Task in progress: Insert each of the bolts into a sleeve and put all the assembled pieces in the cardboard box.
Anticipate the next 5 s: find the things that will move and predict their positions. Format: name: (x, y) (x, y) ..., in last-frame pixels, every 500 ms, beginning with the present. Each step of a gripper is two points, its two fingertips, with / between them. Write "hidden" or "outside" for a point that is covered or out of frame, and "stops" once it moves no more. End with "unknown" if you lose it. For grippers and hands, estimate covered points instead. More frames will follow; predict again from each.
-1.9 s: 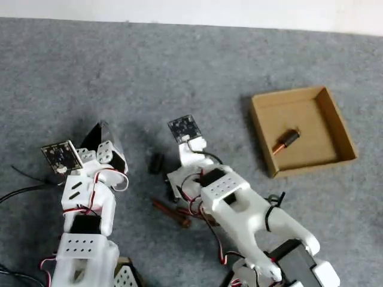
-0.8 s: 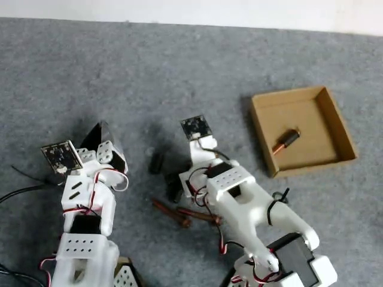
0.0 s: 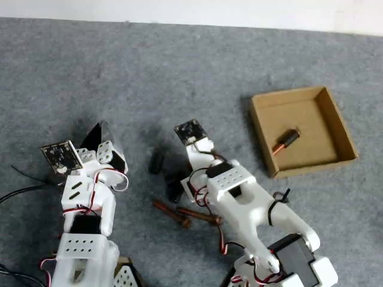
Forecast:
copper bolt: hidden (205, 179) (205, 179) (205, 178) (208, 176) (209, 175) (213, 172) (212, 172) (216, 172) (217, 172) (221, 172)
right gripper: (200, 184)/(217, 174) (207, 182)/(223, 172) (209, 181)/(226, 172) (211, 180)/(227, 171) (214, 178)/(230, 170) (215, 178)/(232, 170) (218, 174)/(236, 167) (218, 175)/(235, 168) (221, 174)/(238, 168) (223, 173)/(240, 167) (227, 173)/(244, 169)

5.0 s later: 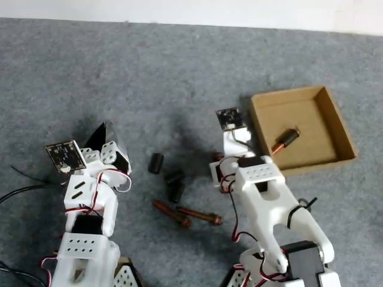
copper bolt: (221, 172) (223, 172) (224, 172) (225, 172) stops
right gripper: (227, 173)/(244, 169) (228, 173)/(245, 169) (229, 172)/(246, 168) (231, 172)/(247, 168) (233, 171)/(249, 168) stops

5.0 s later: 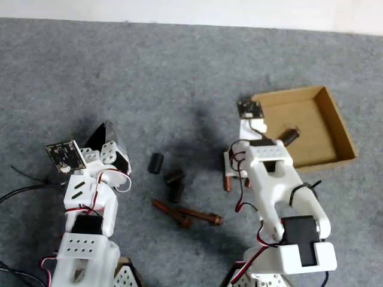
copper bolt: (227, 170) (227, 170) (226, 170) (226, 170) (226, 170) (227, 170) (227, 170) (227, 170) (227, 170) (224, 170) (218, 170)
black sleeve: hidden hidden (242, 165) (247, 156) (254, 148) (265, 147) stops
left gripper: (105, 122)/(109, 121) (105, 122)/(109, 121) (117, 127)/(121, 127) (137, 137)/(142, 137) (142, 142)/(146, 143) (162, 144)/(172, 153) (198, 155)/(213, 168) (211, 162)/(227, 173) (211, 163)/(227, 173) (215, 164)/(226, 171) (217, 163)/(224, 167)
right gripper: (233, 169)/(247, 167) (234, 168)/(246, 166) (236, 164)/(248, 162) (241, 155)/(253, 153) (247, 145)/(260, 144) (257, 143)/(271, 143) stops

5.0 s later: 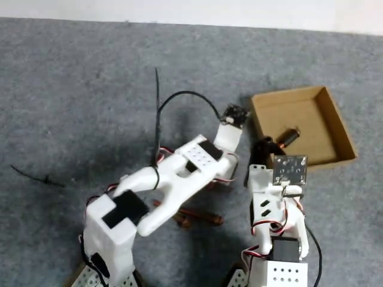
copper bolt: (218, 170) (194, 142) (186, 124) (183, 124) (186, 128) (189, 128) (184, 123) (178, 118) (176, 118) (177, 119) (180, 121)
black sleeve: (267, 146) (258, 147) (222, 152) (211, 153) (205, 153) (203, 151) (196, 151) (193, 150) stops
left gripper: (217, 163)/(224, 167) (191, 141)/(200, 142) (182, 124)/(191, 127) (179, 125)/(191, 126) (182, 128)/(196, 128) (185, 128)/(198, 129) (180, 124)/(192, 125) (173, 119)/(185, 120) (171, 118)/(182, 119) (172, 119)/(183, 120) (176, 121)/(186, 123)
right gripper: (260, 143)/(274, 143) (250, 143)/(264, 142) (214, 150)/(227, 146) (203, 151)/(216, 146) (197, 152)/(212, 147) (195, 153)/(215, 147) (189, 151)/(207, 145) (185, 150)/(200, 143) stops

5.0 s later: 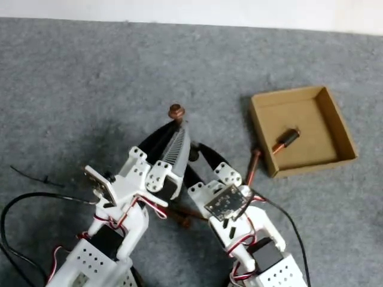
copper bolt: (180, 121) (180, 128) (191, 138) (202, 149) (224, 146) (249, 143) (270, 144) (289, 133) (297, 133) (299, 145) (299, 152)
black sleeve: (192, 152) (193, 155) (198, 154) (203, 152) (224, 146) (249, 141) (270, 142) (291, 130) (301, 129) (303, 141) (304, 148)
left gripper: (176, 121)/(186, 123) (175, 127)/(186, 130) (176, 132)/(197, 138) (177, 138)/(208, 147) (152, 130)/(169, 135) (132, 123)/(136, 123) (131, 122)/(135, 122) stops
right gripper: (185, 151)/(199, 145) (186, 154)/(200, 147) (190, 152)/(205, 144) (195, 149)/(209, 142) (216, 142)/(230, 137) (241, 136)/(255, 134) (263, 136)/(277, 136) (284, 125)/(297, 129) (277, 123)/(294, 128) (251, 132)/(275, 135) (223, 150)/(251, 148)

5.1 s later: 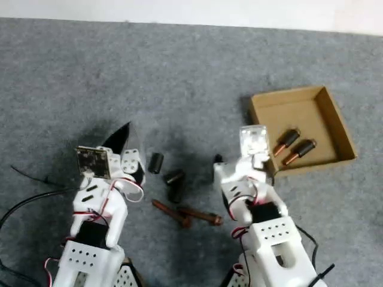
black sleeve: (174, 177) (174, 177) hidden hidden hidden hidden hidden hidden hidden hidden (229, 161)
left gripper: (129, 122)/(133, 122) (83, 121)/(87, 121) (83, 121)/(87, 121) (83, 121)/(87, 121) (83, 121)/(87, 121) (83, 121)/(87, 121) (83, 121)/(87, 121) (83, 121)/(87, 121) (85, 120)/(88, 121) (88, 120)/(92, 120) (92, 119)/(95, 120)
right gripper: (218, 157)/(245, 152) (188, 170)/(212, 161) (163, 175)/(182, 163) (169, 183)/(185, 170) (172, 186)/(182, 171) (176, 186)/(179, 172) (182, 184)/(183, 171) (193, 178)/(196, 166) (204, 172)/(211, 162) (213, 167)/(223, 159) (223, 161)/(235, 156)

